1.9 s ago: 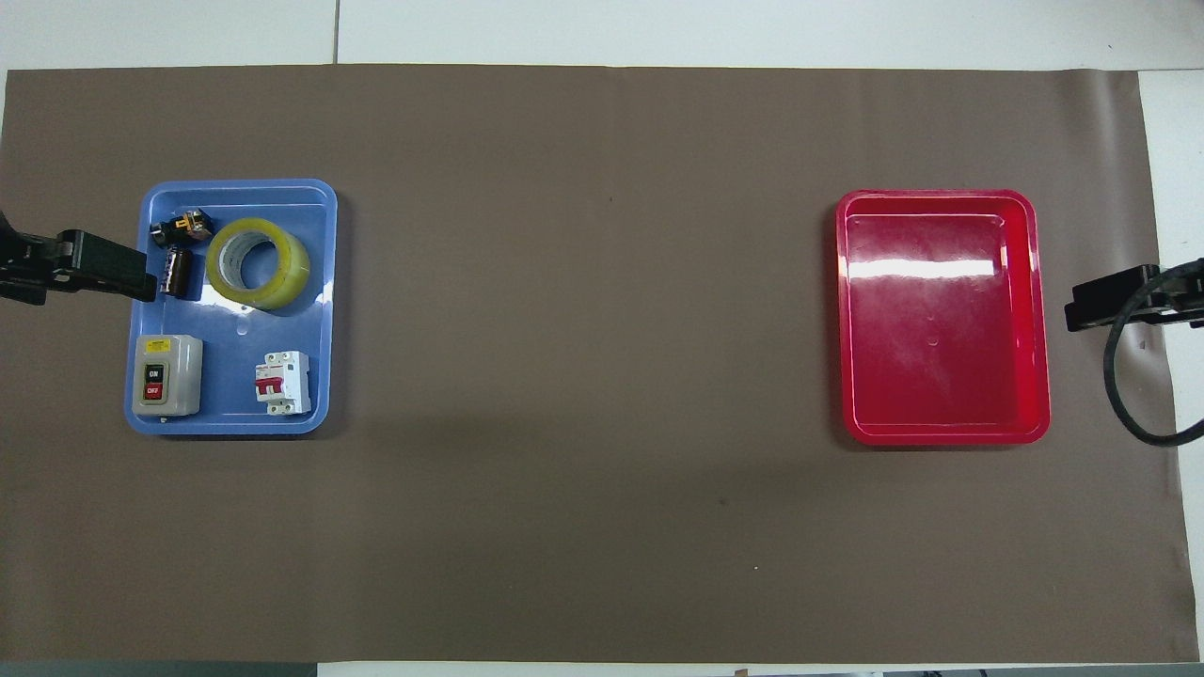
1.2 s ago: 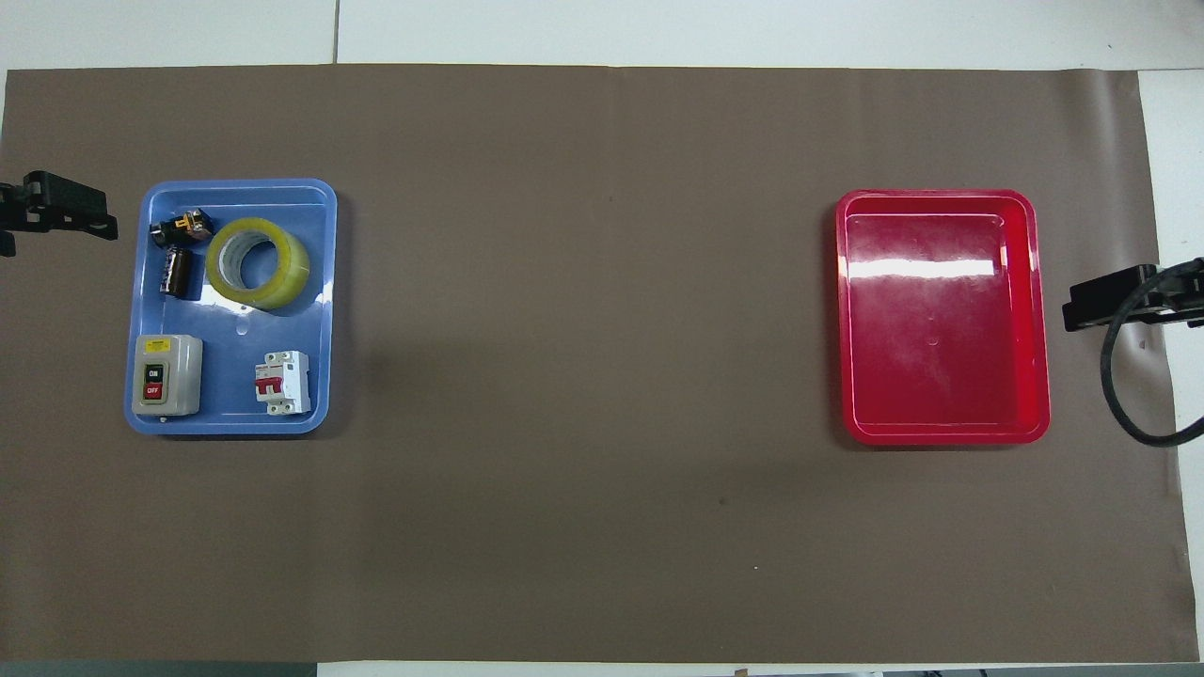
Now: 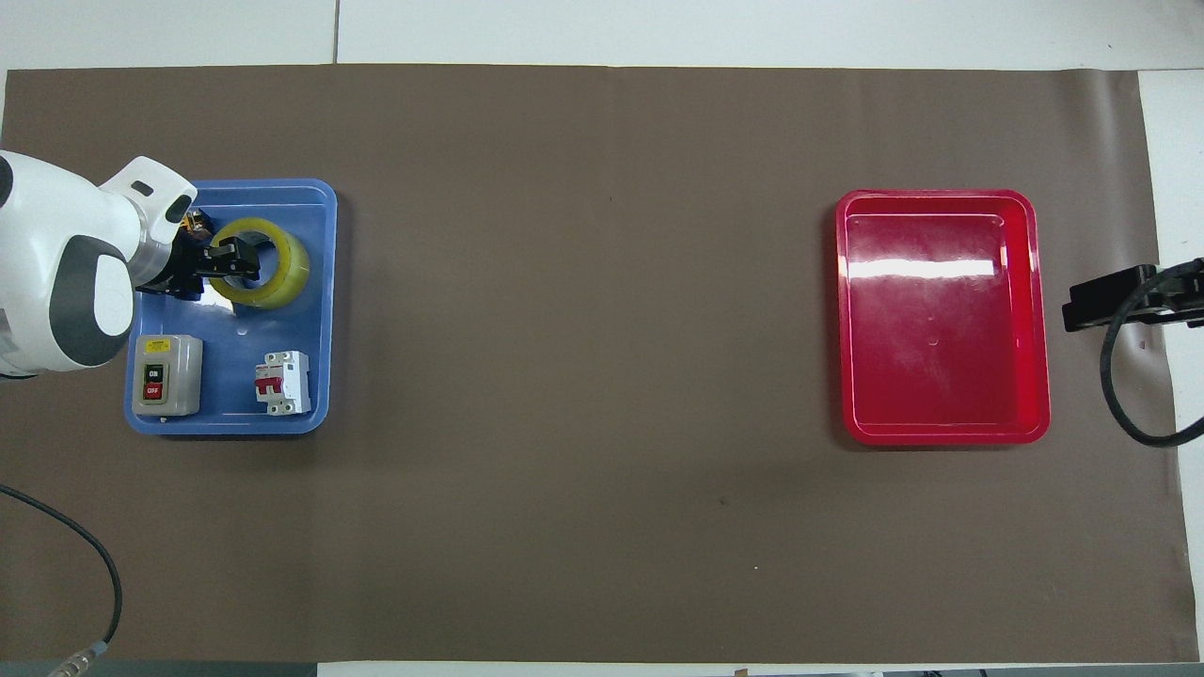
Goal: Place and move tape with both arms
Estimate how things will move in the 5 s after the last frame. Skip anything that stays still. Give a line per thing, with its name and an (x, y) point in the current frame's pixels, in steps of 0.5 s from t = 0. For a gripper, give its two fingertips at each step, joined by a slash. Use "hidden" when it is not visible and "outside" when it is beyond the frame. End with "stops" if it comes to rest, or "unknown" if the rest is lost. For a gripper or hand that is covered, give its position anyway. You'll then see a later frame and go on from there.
yellow tape roll: (258, 263) (262, 268) (343, 235) (512, 261) (597, 277) (610, 293) stops
robot's left gripper: (250, 269)/(199, 282) (233, 273)/(218, 276) (244, 235)/(228, 240) (493, 269)/(477, 273) (576, 283)/(561, 287) (584, 301)/(569, 304) (593, 293)/(553, 305) (476, 227)/(404, 257) (213, 262)/(119, 278) (138, 307)/(40, 316) (142, 308)/(43, 313)
robot's right gripper: (1190, 312)/(1075, 316) (1190, 312)/(1075, 316) (1190, 312)/(1075, 316) (1190, 312)/(1075, 316) (1190, 313)/(1075, 316) (1190, 313)/(1075, 316) (1190, 313)/(1075, 316) (1185, 314)/(1071, 318) (1007, 297)/(903, 306) (763, 268)/(683, 272) (685, 279)/(617, 284)

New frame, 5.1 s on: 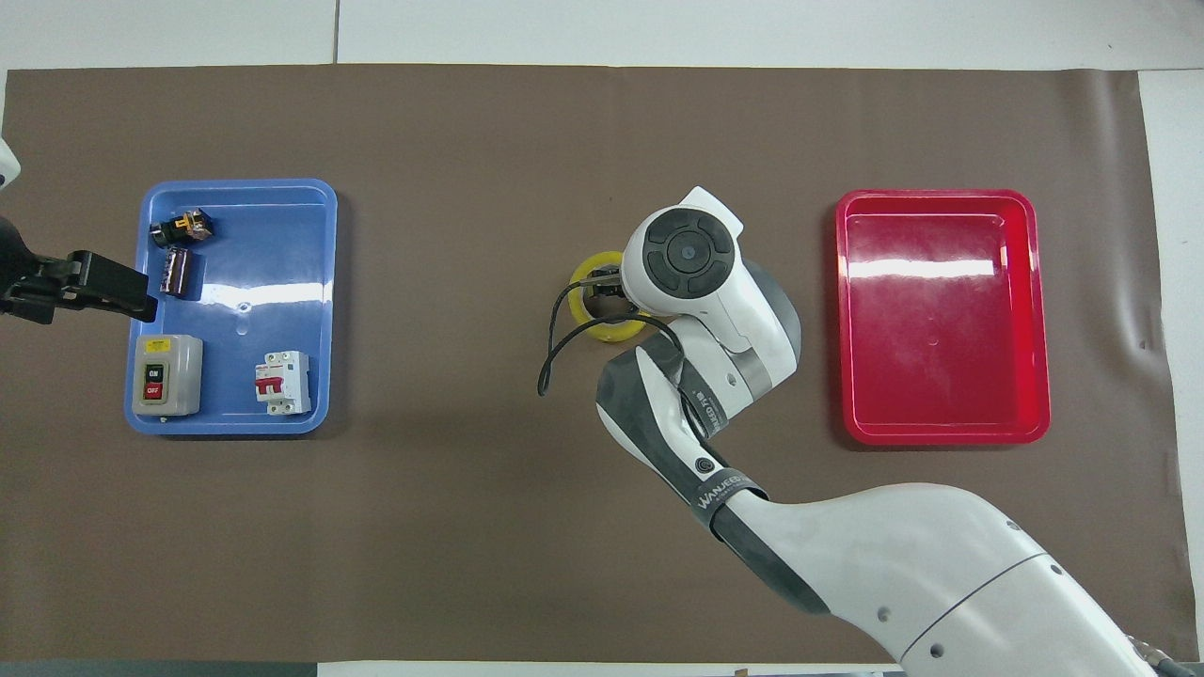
yellow tape roll: (611, 295) (611, 295) (638, 285) (861, 260) (967, 302) (948, 325) (937, 327) stops
robot's left gripper: (143, 308)/(45, 311) (131, 309)/(31, 311) (120, 310)/(19, 312) (157, 311)/(55, 307) (159, 307)/(57, 303) (157, 307)/(55, 304) (155, 307)/(53, 304) stops
robot's right gripper: (682, 279)/(616, 284) (668, 290)/(631, 298) (680, 284)/(665, 286) (907, 251)/(889, 256) (1008, 298)/(992, 303) (985, 314)/(970, 319) (973, 313)/(957, 319) (1037, 285)/(967, 299) (1155, 279)/(1054, 277) outside/(1131, 309) (1181, 312)/(1061, 313)

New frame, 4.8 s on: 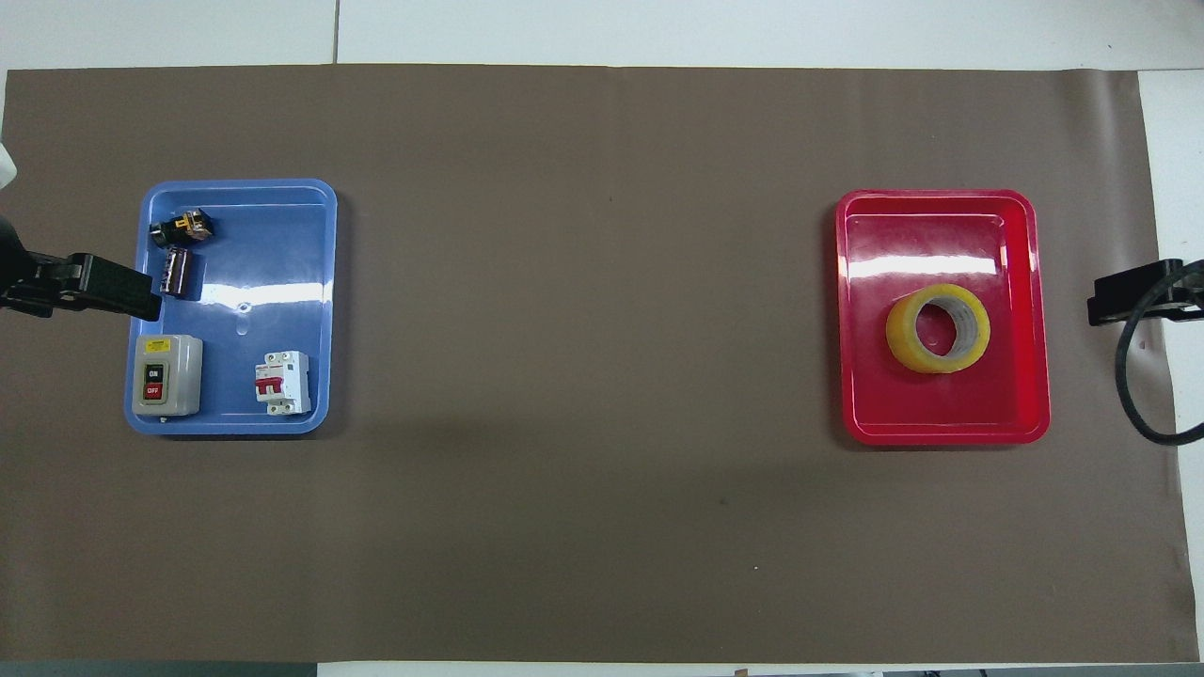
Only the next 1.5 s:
robot's right gripper: outside/(1106, 310) (1160, 309)/(1043, 311) (1174, 313)/(1057, 314) (1174, 314)/(1057, 315)

